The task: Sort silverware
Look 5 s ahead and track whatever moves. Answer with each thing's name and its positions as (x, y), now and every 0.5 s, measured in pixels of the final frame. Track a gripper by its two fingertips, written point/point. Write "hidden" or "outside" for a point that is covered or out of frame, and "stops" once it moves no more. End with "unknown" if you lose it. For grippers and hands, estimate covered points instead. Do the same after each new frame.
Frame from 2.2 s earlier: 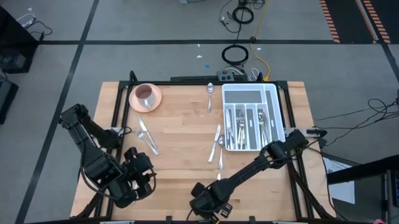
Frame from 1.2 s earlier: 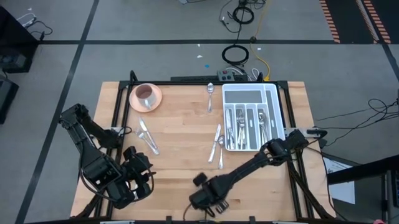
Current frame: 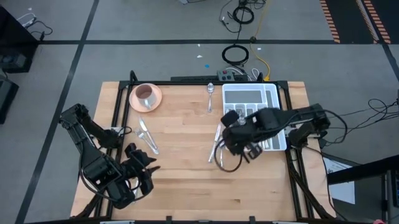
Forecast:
silver table knife: hidden hidden (239, 121) (236, 126) (234, 126) (233, 127) (232, 128) stops
robot's left gripper: (157, 160)/(160, 166) (160, 154)/(163, 160) (161, 148)/(165, 154) (162, 146)/(166, 152) (162, 146)/(166, 152) (162, 146)/(166, 152) (162, 145)/(166, 150) (149, 131)/(155, 133) (144, 121)/(150, 123) (138, 117)/(143, 121) (133, 125)/(138, 127)
robot's right gripper: (233, 137)/(233, 137) (235, 124)/(235, 124) (241, 125)/(241, 125) (234, 130)/(234, 130) (234, 133)/(234, 133) (236, 133)/(230, 131) (217, 125)/(214, 120) (219, 103)/(218, 96) (236, 106)/(234, 99) (244, 102)/(243, 95) (245, 102)/(244, 94)

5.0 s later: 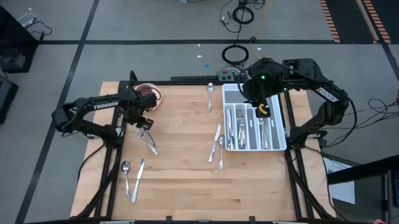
silver fork: (147, 142) (148, 141) (148, 140) (148, 140) (151, 140) (154, 140) (156, 142) (162, 143) (174, 138) (193, 127) (215, 112)
robot's left gripper: (133, 125)/(138, 127) (135, 128)/(139, 131) (134, 128)/(139, 130) (130, 125)/(136, 127) (133, 130)/(138, 132) (135, 131)/(140, 133) (138, 135)/(141, 136) (145, 137)/(145, 137) (157, 130)/(157, 130) (178, 116)/(178, 116) (195, 108)/(195, 108)
robot's right gripper: (245, 102)/(244, 94) (245, 102)/(244, 94) (244, 102)/(244, 94) (244, 102)/(244, 94) (244, 102)/(244, 94) (245, 102)/(244, 94) (245, 102)/(244, 94) (245, 102)/(244, 94) (245, 102)/(244, 94) (248, 97)/(248, 89) (271, 91)/(273, 83)

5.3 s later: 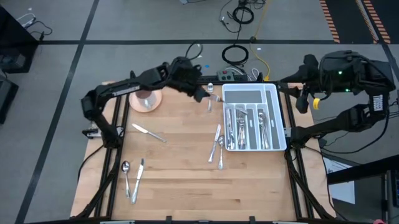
silver fork: (229, 104) (233, 105) (237, 106) (241, 107) (242, 112) (244, 117) (244, 121) (239, 124) (240, 125) stops
robot's left gripper: (209, 95)/(209, 95) (222, 83)/(222, 83) (226, 91)/(226, 91) (234, 96)/(234, 96) (245, 84)/(245, 84) (236, 86)/(236, 86) (236, 104)/(236, 104) (230, 110)/(230, 110) (233, 115)/(233, 115) (233, 112)/(233, 112) (238, 109)/(238, 110)
robot's right gripper: (278, 90)/(280, 82) (277, 88)/(279, 80) (275, 85)/(278, 78) (271, 85)/(274, 78) stops

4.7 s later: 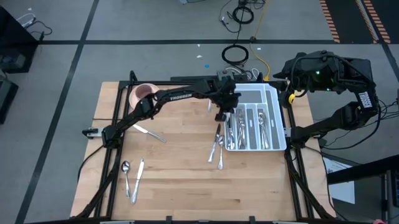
robot's left gripper: (234, 112)/(234, 112) (240, 108)/(239, 109) (236, 109)/(236, 110) (238, 107)/(238, 112) (213, 91)/(214, 98) (166, 125)/(169, 131) (159, 147)/(163, 153) stops
robot's right gripper: (270, 84)/(273, 77) (270, 84)/(273, 77) (270, 84)/(273, 77) (270, 84)/(273, 77) (270, 85)/(273, 77) (267, 90)/(270, 83) (229, 135)/(228, 129) (223, 154)/(219, 150) (223, 154)/(218, 150) (224, 153)/(224, 153) (211, 157)/(211, 156)

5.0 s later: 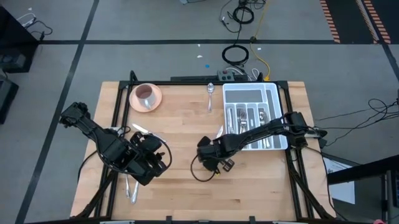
silver spoon: hidden (206, 149) (194, 149) (190, 149) (191, 147) (192, 146) (192, 146) (192, 146) (192, 146) (189, 147) hidden
robot's left gripper: (160, 147)/(164, 153) (160, 146)/(165, 152) (163, 138)/(168, 144) (165, 133)/(169, 139) (174, 121)/(175, 127) (144, 132)/(148, 138) (142, 130)/(144, 136) (142, 128)/(145, 135) (142, 127)/(144, 134) (142, 125)/(144, 132) (142, 124)/(145, 131)
robot's right gripper: (211, 157)/(211, 156) (205, 156)/(205, 156) (210, 116)/(210, 116) (232, 148)/(231, 145) (216, 148)/(216, 140) (201, 145)/(205, 141) (192, 158)/(197, 156) (199, 160)/(205, 159) (196, 160)/(202, 159) stops

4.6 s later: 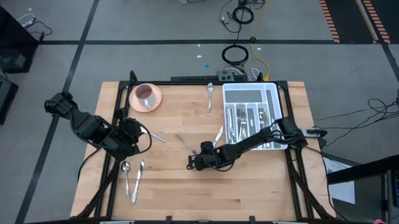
robot's left gripper: (142, 125)/(144, 132) (143, 124)/(145, 131) (143, 122)/(145, 129) (143, 121)/(145, 128) (177, 127)/(178, 135) (219, 149)/(218, 156) (234, 159)/(231, 165) (234, 162)/(231, 168) (230, 160)/(228, 166) (225, 148)/(223, 154) (227, 154)/(227, 156)
robot's right gripper: (197, 159)/(197, 159) (201, 160)/(201, 160) (257, 147)/(257, 147) (262, 138)/(262, 138) (266, 153)/(266, 153) (270, 163)/(270, 163) (268, 166)/(268, 166) (254, 159)/(254, 159) (246, 153)/(246, 153) stops

